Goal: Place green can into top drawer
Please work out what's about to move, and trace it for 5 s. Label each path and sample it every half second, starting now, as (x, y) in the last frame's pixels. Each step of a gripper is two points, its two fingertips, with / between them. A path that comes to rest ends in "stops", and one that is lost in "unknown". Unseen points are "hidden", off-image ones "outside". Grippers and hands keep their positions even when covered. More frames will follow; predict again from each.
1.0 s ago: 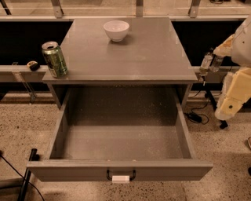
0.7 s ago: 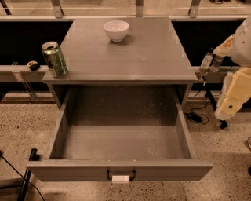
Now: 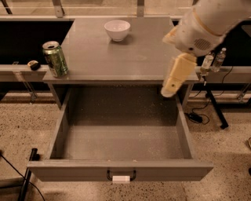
green can: (55, 60) (55, 60) (55, 60) (55, 60) (55, 60) (55, 60) (55, 60) (52, 60) (42, 62) (51, 66) (84, 85)
robot gripper: (166, 93)/(165, 39) (133, 85)/(139, 36) (120, 74)/(132, 28) (112, 74)/(125, 28) (90, 71)/(105, 27) (70, 70)/(89, 31) (53, 71)/(73, 37) (36, 65)/(50, 42) (25, 60)/(31, 47) (35, 64)/(41, 49) (70, 84)/(77, 68)

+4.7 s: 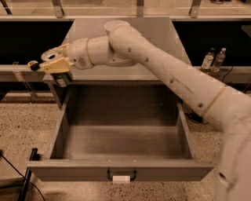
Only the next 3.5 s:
green can: (57, 69) (98, 93) (112, 103) (114, 106) (115, 108) (114, 118) (113, 122) (113, 124)
robot gripper: (41, 67)/(47, 51) (84, 93)/(91, 76) (100, 104)/(107, 87) (103, 107)/(108, 90) (105, 110)/(110, 93) (105, 120)/(110, 104) (104, 124)/(108, 108) (104, 126)/(107, 110)

